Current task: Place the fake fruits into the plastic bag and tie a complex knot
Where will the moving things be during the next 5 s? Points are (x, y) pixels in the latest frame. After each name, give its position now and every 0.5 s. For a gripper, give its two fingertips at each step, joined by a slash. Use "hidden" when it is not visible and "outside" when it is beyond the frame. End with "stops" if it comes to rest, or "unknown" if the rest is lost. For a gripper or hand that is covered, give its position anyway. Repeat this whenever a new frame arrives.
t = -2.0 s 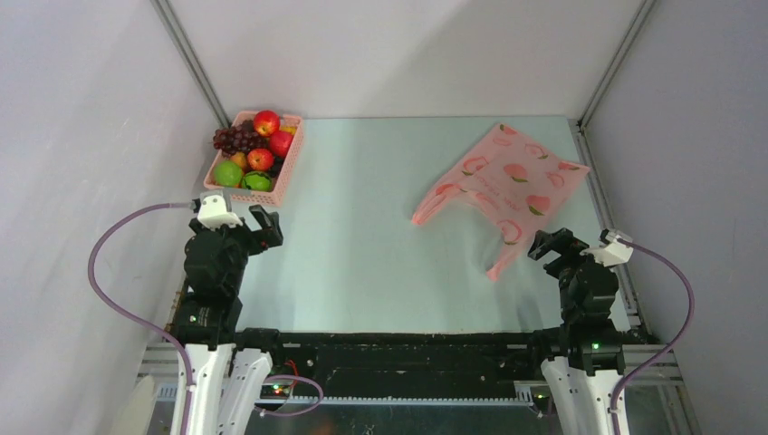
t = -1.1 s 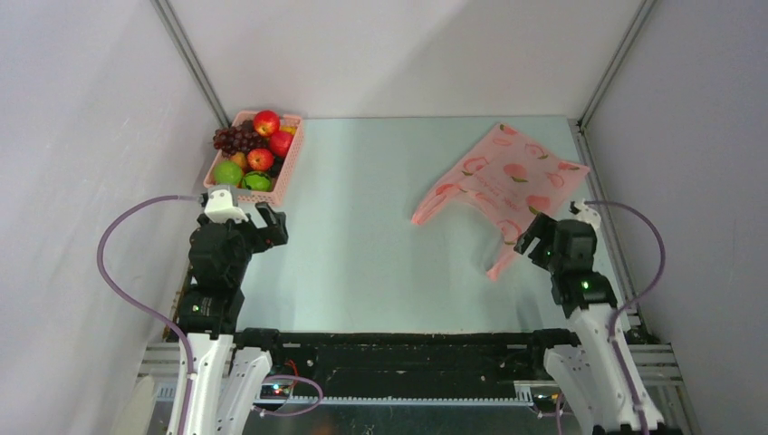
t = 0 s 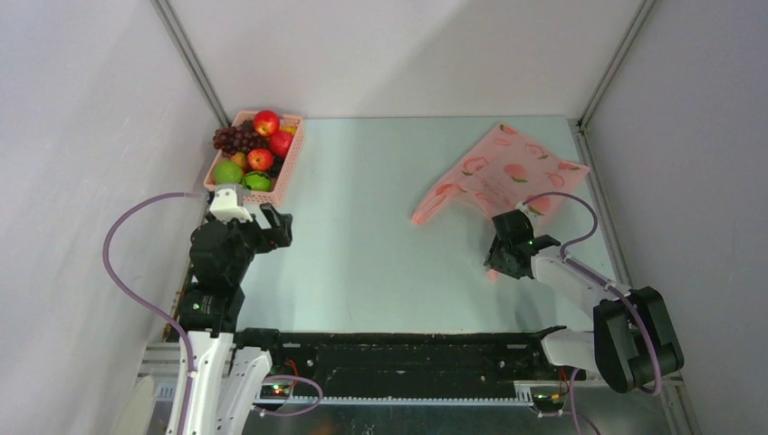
pink peach-print plastic bag: (505, 186) (496, 195) (483, 216) (473, 232) (473, 232) (473, 232) (469, 236) (448, 234) (438, 218) (423, 221) (410, 221)
robot's left gripper: (256, 219)/(290, 215) (260, 219)/(293, 215) (260, 218)/(294, 215) (261, 218)/(295, 215) (263, 218)/(297, 215) (264, 217)/(299, 215) (265, 217)/(299, 215) (283, 214)/(314, 218) (302, 229)/(323, 238) (350, 237)/(366, 245) (364, 232)/(382, 234)
robot's right gripper: (490, 264)/(503, 269) (475, 271)/(475, 271) (436, 314)/(449, 314) (417, 275)/(449, 267) (430, 245)/(453, 239) (438, 241)/(454, 237) (442, 243)/(442, 243) (444, 212)/(444, 212) (448, 204)/(448, 204) (432, 199)/(432, 199) (419, 206)/(419, 206)

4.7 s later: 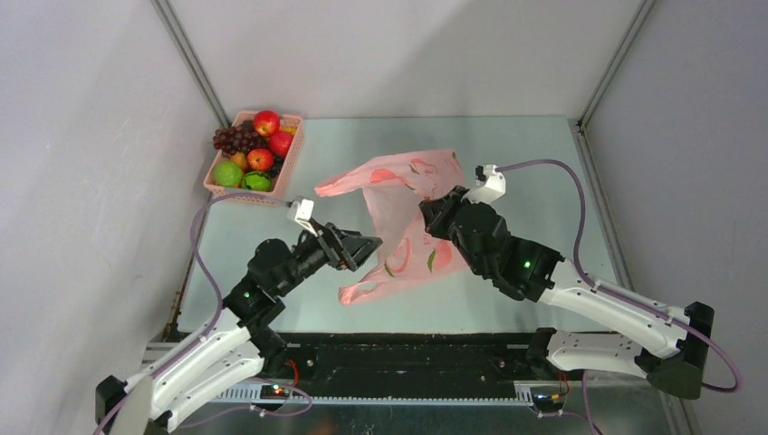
pink peach-print plastic bag: (414, 221) (407, 221) (437, 238) (460, 251) (447, 245) (445, 249) (455, 245) (454, 245) (455, 245) (447, 244) (441, 241)
robot's left gripper: (361, 233)/(380, 239) (370, 236)/(371, 236) (351, 244)/(367, 247) (337, 225)/(360, 252) (363, 240)/(386, 267) (372, 243)/(372, 243) (379, 239)/(379, 239) (378, 238)/(378, 238) (358, 216)/(358, 216) (359, 188)/(359, 188) (344, 180)/(373, 200)
robot's right gripper: (423, 203)/(423, 203) (428, 204)/(428, 204) (468, 207)/(468, 207) (464, 214)/(464, 214) (461, 216)/(461, 216) (453, 231)/(453, 231) (428, 251)/(461, 249) (420, 245)/(460, 251) (443, 254)/(467, 256) (441, 252)/(441, 252) (447, 239)/(447, 239)

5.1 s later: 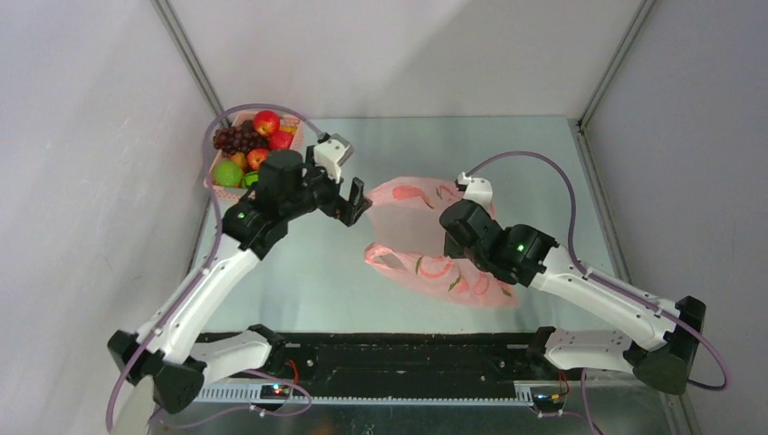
pink peach-print plastic bag: (440, 240) (429, 242) (420, 242) (416, 242) (414, 243) (414, 243) (414, 243) (414, 243) (417, 246) (420, 246) (424, 247)
round green fake fruit: (228, 173) hidden hidden (229, 174) (230, 174) (230, 174) hidden (354, 184) (403, 250) (401, 245) (403, 244)
robot's left gripper: (342, 179)/(370, 201) (255, 166)/(292, 169) (205, 173)/(237, 158) (216, 171)/(241, 160) (215, 178)/(241, 167) (218, 177)/(238, 169) (226, 152)/(248, 144) (335, 177)/(358, 185) (395, 247)/(413, 263) (387, 233)/(407, 246) (389, 236)/(414, 253)
robot's right gripper: (448, 237)/(448, 237) (443, 233)/(443, 233) (438, 230)/(438, 230) (430, 230)/(430, 230) (430, 230)/(430, 230) (429, 231)/(429, 231) (429, 232)/(429, 232) (430, 231)/(430, 231) (434, 232)/(434, 232) (429, 236)/(429, 236) (428, 238)/(428, 238)

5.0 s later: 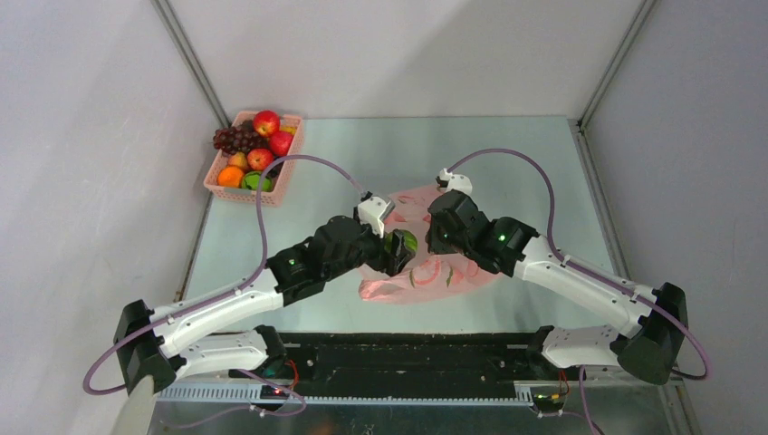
pink peach-print plastic bag: (424, 246) (424, 250) (418, 253) (415, 254) stops
small green striped watermelon: (257, 183) (257, 183) (257, 183) hidden (257, 183) (257, 183) (257, 183) (258, 183) (259, 182) (256, 173) (277, 174)
robot's left gripper: (389, 236)/(414, 252) (391, 237)/(417, 258) (386, 231)/(406, 260) (318, 185)/(350, 197) (250, 175)/(283, 167) (237, 163)/(262, 154) (240, 177)/(268, 168) (243, 184)/(271, 175) (247, 184)/(271, 176) (240, 173)/(265, 163) (255, 167)/(283, 158)

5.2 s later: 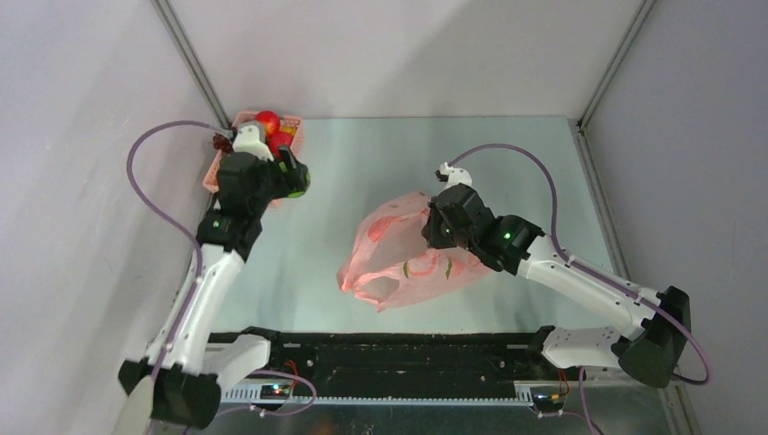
small green striped watermelon: (294, 179) (350, 217) (408, 259) (399, 258) (392, 277) (391, 282) (394, 285) (392, 286) (389, 285) stops
robot's left gripper: (275, 173)/(304, 167) (337, 205)/(365, 216) (401, 241)/(424, 260) (387, 239)/(413, 254) (388, 243)/(419, 260) (390, 244)/(420, 263) (371, 215)/(400, 238) (284, 185)/(321, 185) (241, 178)/(271, 170) (232, 177)/(258, 171) (238, 180)/(264, 174)

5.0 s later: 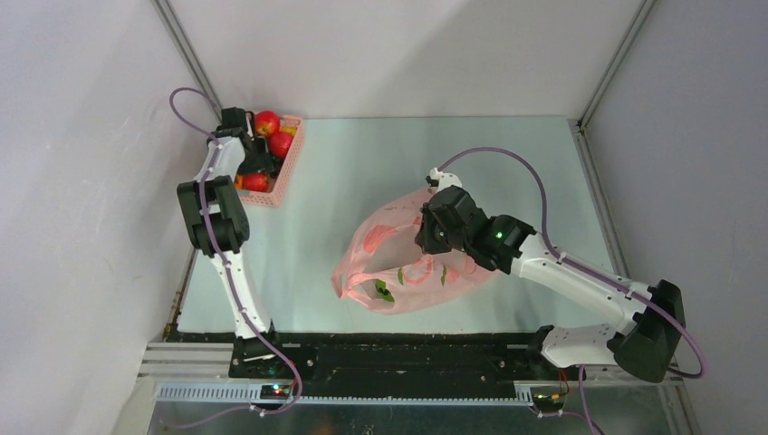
red fake apple: (254, 181) (254, 181) (245, 154) hidden (372, 210) (394, 238) hidden hidden hidden hidden hidden
robot's left gripper: (238, 180)/(264, 174) (244, 181)/(262, 177) (235, 157)/(254, 151) (274, 149)/(297, 149) (360, 205)/(380, 219) (397, 240)/(415, 254) (387, 242)/(417, 262) (391, 241)/(421, 263) (381, 226)/(410, 253) (305, 187)/(342, 197) (244, 177)/(279, 169)

